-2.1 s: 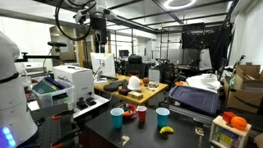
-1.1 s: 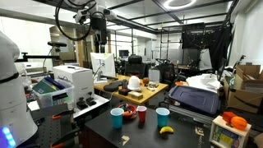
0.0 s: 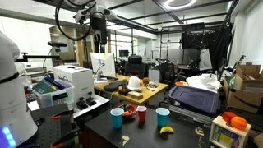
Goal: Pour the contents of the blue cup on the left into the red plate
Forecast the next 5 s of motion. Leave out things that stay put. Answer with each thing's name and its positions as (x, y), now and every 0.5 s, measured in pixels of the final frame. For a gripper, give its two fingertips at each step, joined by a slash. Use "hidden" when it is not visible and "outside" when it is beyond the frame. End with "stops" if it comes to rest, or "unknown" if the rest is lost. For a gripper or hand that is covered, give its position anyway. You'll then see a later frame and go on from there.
gripper: (103, 53)/(98, 53) (103, 53)/(98, 53) (103, 53)/(98, 53) (103, 53)/(98, 53) (103, 53)/(98, 53) (111, 57)/(106, 56) (118, 73)/(114, 70) (120, 89)/(116, 85) (122, 103)/(118, 97) (121, 115)/(117, 109) (121, 114)/(117, 108)

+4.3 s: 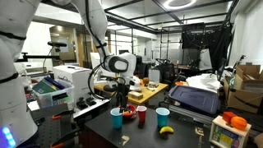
blue plastic cup: (117, 118) (117, 118) (117, 118) (117, 118) (117, 118) (117, 118) (119, 117) (121, 116) (125, 116) (130, 113) (129, 106)
gripper: (122, 112)/(118, 106) (120, 115)/(116, 109) (124, 114)/(120, 107) (123, 119)/(119, 110) (120, 122)/(116, 114) (125, 122)/(121, 114) (125, 123)/(123, 118) (124, 119)/(123, 118) (128, 112)/(128, 112) (132, 105)/(131, 105) (130, 99)/(130, 99)

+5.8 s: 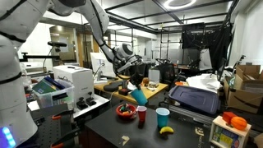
blue plastic cup: (139, 97) (139, 98) (134, 94) (133, 91) (136, 90) (138, 93) (135, 95) (134, 94) (133, 92) (134, 91) (136, 91)
gripper: (140, 90)/(139, 90) (139, 91)/(139, 91) (135, 88)/(134, 88) (132, 86)/(132, 86) (137, 86)/(137, 86) (140, 89)/(139, 89) (135, 92)/(135, 92) (134, 91)/(133, 91) (132, 89)/(131, 89) (135, 89)/(134, 89) (136, 90)/(136, 90)

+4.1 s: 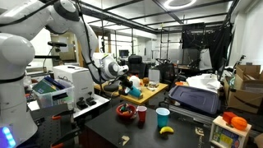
gripper: (132, 89)/(132, 89) (136, 89)/(135, 89) (136, 90)/(136, 90) (137, 88)/(137, 88) (139, 86)/(139, 86) (134, 86)/(133, 86) (129, 90)/(129, 90) (129, 90)/(129, 90) (129, 90)/(129, 90) (129, 90)/(129, 90) (131, 88)/(131, 88)

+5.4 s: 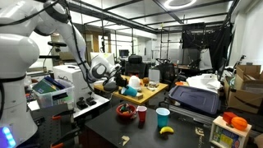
blue plastic cup: (129, 91) (133, 94) (135, 96) (137, 97) (138, 94) (135, 90) (132, 88) (132, 84) (132, 79) (133, 76) (133, 72)
gripper: (128, 88)/(128, 88) (130, 90)/(130, 90) (134, 93)/(133, 94) (134, 94)/(134, 94) (134, 90)/(134, 90) (132, 87)/(132, 87) (127, 84)/(127, 84) (129, 77)/(129, 77) (129, 75)/(128, 75) (129, 74)/(128, 74) (129, 71)/(129, 72)

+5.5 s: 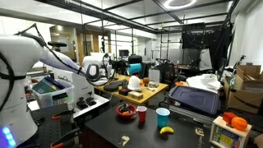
blue plastic cup: (134, 69) (134, 63) (135, 61) (134, 81) (129, 93) (126, 103) (122, 99) (120, 90) (122, 73) (124, 57) (125, 51)
gripper: (130, 65)/(130, 65) (130, 59)/(130, 60) (130, 58)/(130, 58) (130, 78)/(130, 78) (126, 89)/(126, 90) (122, 101)/(122, 101) (121, 95)/(120, 95) (116, 88)/(116, 88) (118, 69)/(118, 69) (120, 51)/(119, 51) (120, 45)/(120, 46)

